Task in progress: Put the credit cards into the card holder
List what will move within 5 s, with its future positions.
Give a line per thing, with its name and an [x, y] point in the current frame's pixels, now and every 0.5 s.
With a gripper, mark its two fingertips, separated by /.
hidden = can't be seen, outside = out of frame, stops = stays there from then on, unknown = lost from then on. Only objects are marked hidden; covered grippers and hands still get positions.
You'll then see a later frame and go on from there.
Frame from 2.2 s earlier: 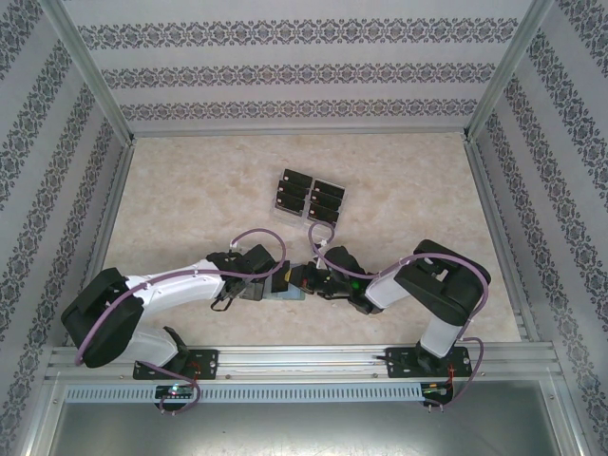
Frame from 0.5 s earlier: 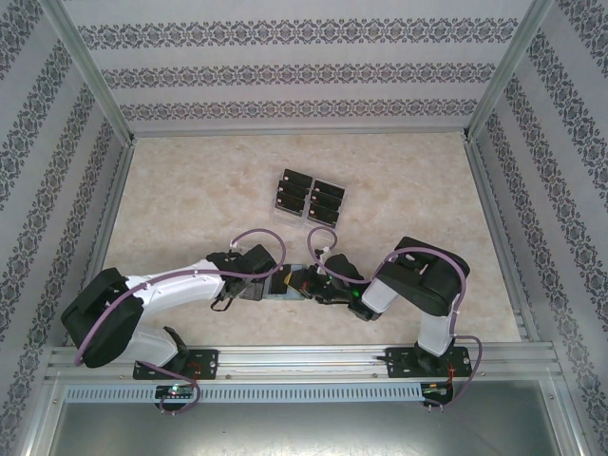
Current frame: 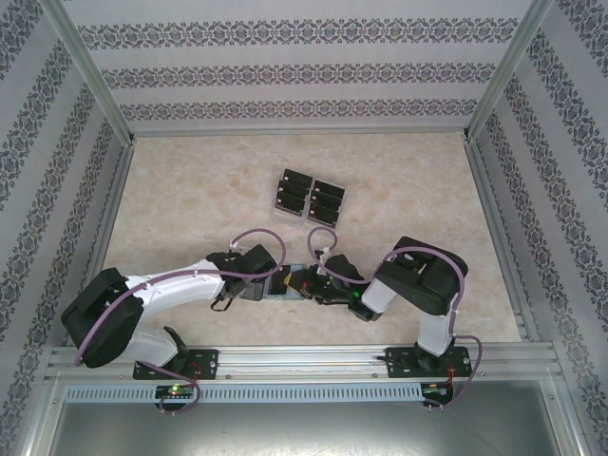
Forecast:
black credit card: [279, 280] [279, 281] [278, 281] [277, 281] [275, 281] [275, 281] [275, 281] [274, 281] [271, 281] stops
robot's left gripper: [219, 280]/[252, 286] [219, 280]/[252, 286] [219, 280]/[252, 286] [219, 279]/[252, 285] [229, 265]/[264, 271] [250, 266]/[282, 276] [255, 267]/[287, 278] [253, 271]/[284, 282] [249, 271]/[282, 281] [245, 269]/[277, 277] [244, 268]/[277, 275]
robot's right gripper: [286, 281]/[286, 281] [286, 282]/[286, 282] [281, 281]/[281, 281] [276, 275]/[285, 284] [291, 270]/[305, 274] [312, 277]/[329, 279] [313, 279]/[322, 280] [318, 278]/[318, 278] [320, 276]/[320, 276] [323, 274]/[323, 274] [326, 273]/[327, 273]

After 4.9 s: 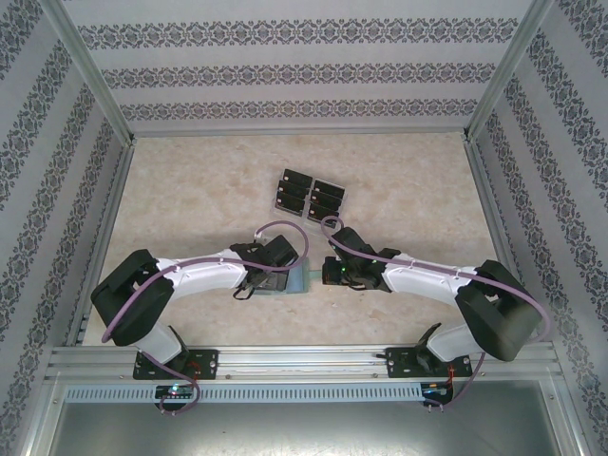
teal card holder: [280, 276] [288, 274] [292, 274] stops
black credit card: [268, 278] [275, 276] [279, 275] stops
robot's left gripper: [244, 268]/[276, 276] [247, 259]/[281, 266] [250, 260]/[283, 267] [261, 253]/[294, 260] [256, 254]/[288, 260] [252, 255]/[285, 261] [254, 252]/[287, 256] [244, 260]/[278, 263] [237, 271]/[270, 275] stops
robot's right gripper: [326, 273]/[327, 273] [331, 269]/[331, 269] [336, 266]/[337, 266] [337, 268]/[337, 268] [337, 269]/[338, 269] [338, 268]/[339, 268] [334, 269]/[344, 269] [313, 254]/[325, 254] [302, 268]/[313, 268] [305, 275]/[316, 275] [303, 275]/[314, 276]

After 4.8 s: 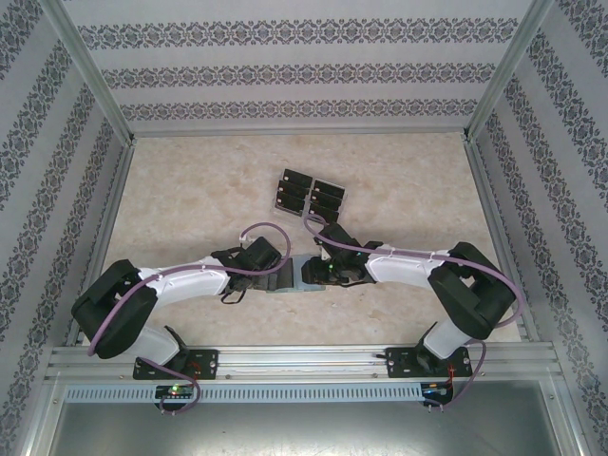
robot's left gripper: [238, 272]/[271, 276] [238, 272]/[271, 276] [237, 271]/[271, 274] [227, 264]/[261, 261] [217, 263]/[252, 258] [241, 255]/[275, 257] [242, 262]/[275, 266] stops
robot's right gripper: [305, 276]/[317, 277] [300, 274]/[311, 275] [303, 273]/[303, 273] [284, 266]/[291, 266] [265, 267]/[280, 267] [312, 215]/[327, 216] [318, 204]/[330, 199] [320, 211]/[331, 204] [321, 209]/[329, 204] [323, 209]/[326, 207] [323, 208]/[323, 207]

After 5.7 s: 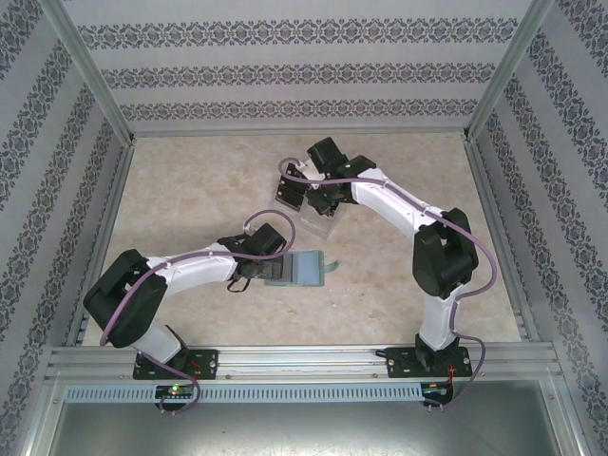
black credit card: [321, 204] [317, 206] [317, 233] [311, 257] [304, 262] [302, 262] [302, 263] [303, 265] [304, 268] stops
robot's right gripper: [319, 199]/[320, 199] [317, 188]/[317, 188] [326, 237]/[326, 238] [318, 257]/[318, 257] [314, 260]/[314, 260] [311, 261]/[311, 261] [308, 261]/[309, 262] [312, 267]/[312, 267] [313, 267]/[313, 267] [314, 268]/[314, 269] [308, 266]/[308, 266]

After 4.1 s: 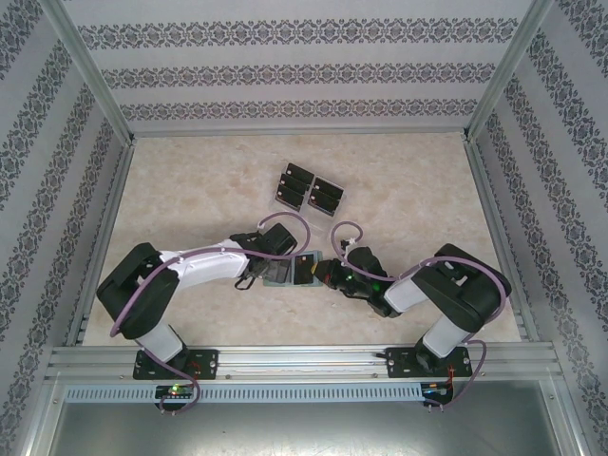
black credit card: [304, 269] [302, 269] [298, 267] stops

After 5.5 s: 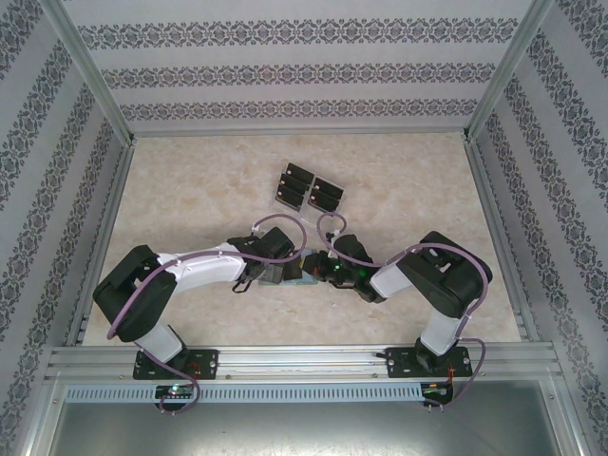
black credit card: [293, 265] [290, 266] [285, 266] [282, 266] [281, 266] [281, 266] [281, 266] [281, 266] [277, 267] stops
robot's left gripper: [240, 260]/[272, 269] [240, 260]/[272, 269] [240, 260]/[272, 269] [238, 260]/[270, 269] [236, 261]/[268, 269] [243, 251]/[277, 259] [256, 254]/[288, 261] [261, 255]/[293, 262] [255, 259]/[287, 267] [250, 260]/[282, 268] [250, 258]/[282, 265]
robot's right gripper: [301, 264]/[302, 264] [298, 266]/[298, 266] [293, 266]/[293, 266] [290, 266]/[290, 266] [295, 252]/[301, 256] [313, 252]/[327, 254] [320, 258]/[326, 258] [323, 258]/[324, 258] [325, 257]/[325, 257] [327, 256]/[327, 256] [330, 258]/[331, 258]

